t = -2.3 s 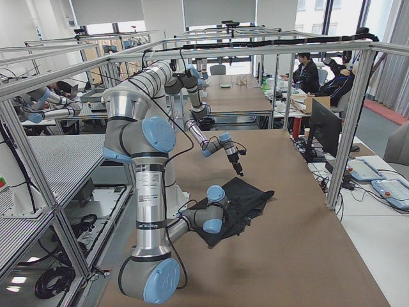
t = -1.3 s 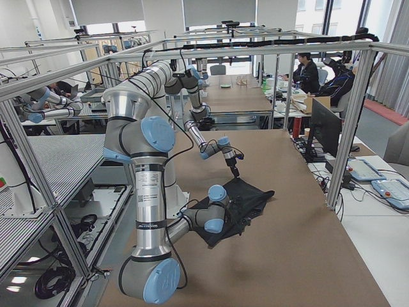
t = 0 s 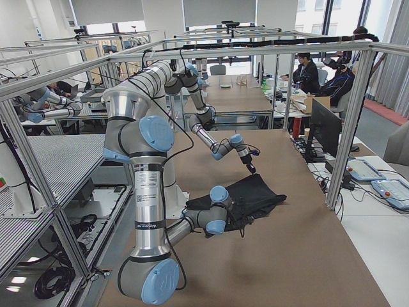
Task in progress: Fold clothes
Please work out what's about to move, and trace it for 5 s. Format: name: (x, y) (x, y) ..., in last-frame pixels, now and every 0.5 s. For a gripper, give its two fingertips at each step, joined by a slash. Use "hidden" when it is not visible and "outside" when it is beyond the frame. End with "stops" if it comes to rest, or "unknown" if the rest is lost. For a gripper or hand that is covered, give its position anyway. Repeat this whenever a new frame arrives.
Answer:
black garment: (234, 203) (243, 203) (253, 203) stops
left gripper: (228, 221)/(234, 222) (229, 222)/(234, 222) (229, 222)/(235, 222) (228, 218)/(234, 218) (228, 214)/(233, 214) (224, 213)/(229, 212) (210, 220)/(215, 218) (206, 221)/(210, 219) stops
right gripper: (253, 174)/(255, 173) (267, 176)/(269, 175) (282, 179)/(284, 177) (283, 176)/(285, 174) (283, 173)/(286, 171) stops

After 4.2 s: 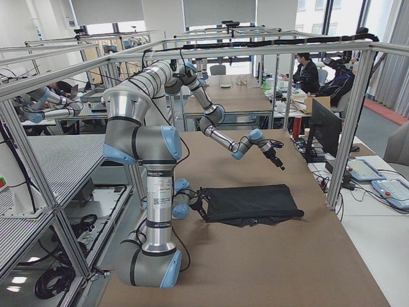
black garment: (252, 205) (252, 205) (251, 205) (249, 206) (246, 207) (243, 209) (243, 209) (243, 210) (242, 212) stops
left gripper: (206, 221)/(208, 219) (206, 220)/(208, 219) (205, 220)/(207, 219) (200, 223)/(202, 222) (195, 226)/(198, 225) (194, 227)/(196, 226) (200, 228)/(202, 228) (202, 231)/(204, 230) (196, 234)/(199, 233) (197, 235)/(200, 234) (220, 225)/(223, 224)

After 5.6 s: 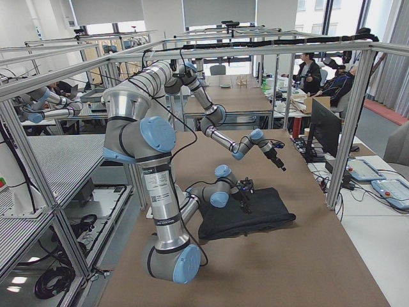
black garment: (241, 213) (241, 213) (241, 213) (241, 213) (241, 213) (241, 213) (241, 213) (241, 213) (241, 213) (245, 215) (249, 217)
left gripper: (246, 214)/(251, 212) (260, 214)/(264, 211) (275, 214)/(278, 211) (281, 214)/(285, 211) (284, 214)/(288, 211) (286, 215)/(290, 212) (287, 215)/(290, 212) (288, 215)/(290, 213) (290, 217)/(292, 215) (296, 222)/(298, 220) (302, 227)/(304, 225)

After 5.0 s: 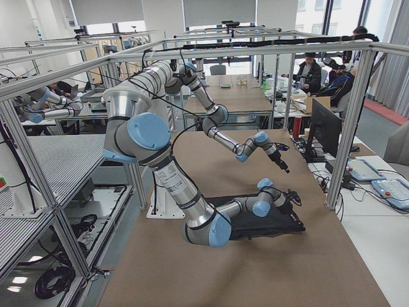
left gripper: (302, 227)/(304, 225) (291, 228)/(294, 226) (281, 229)/(284, 227) (280, 232)/(283, 230) (285, 236)/(287, 235) (277, 228)/(281, 226) (271, 230)/(274, 228) (264, 234)/(268, 233) (266, 235)/(268, 235) (270, 239)/(273, 238) (275, 242)/(278, 241)

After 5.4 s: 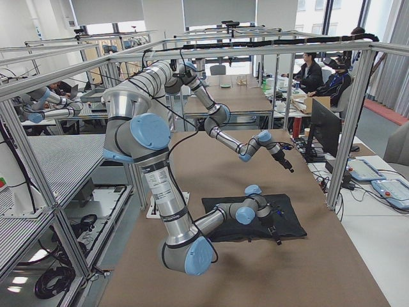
left gripper: (278, 244)/(281, 243) (275, 241)/(278, 240) (272, 239)/(275, 237) (267, 245)/(270, 244) (261, 246)/(265, 244) (250, 222)/(255, 221) (242, 222)/(247, 222) (234, 230)/(239, 229) (226, 237)/(231, 237) (225, 237)/(230, 237) (222, 235)/(226, 235)

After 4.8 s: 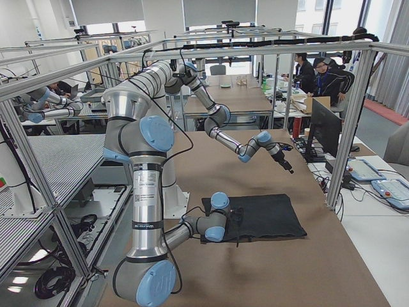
left gripper: (226, 236)/(230, 236) (218, 234)/(221, 234) (209, 233)/(213, 233) (207, 230)/(210, 230) (208, 228)/(211, 228) (210, 225)/(212, 225) (211, 222)/(213, 222) (211, 219)/(213, 219) stops
right gripper: (291, 174)/(294, 172) (291, 174)/(294, 172) (291, 174)/(293, 172) (291, 174)/(293, 172) (290, 174)/(293, 172) (290, 174)/(293, 173) (281, 173)/(285, 171) (261, 172)/(267, 172) (236, 179)/(242, 178) (212, 186)/(216, 185) (210, 188)/(214, 187)

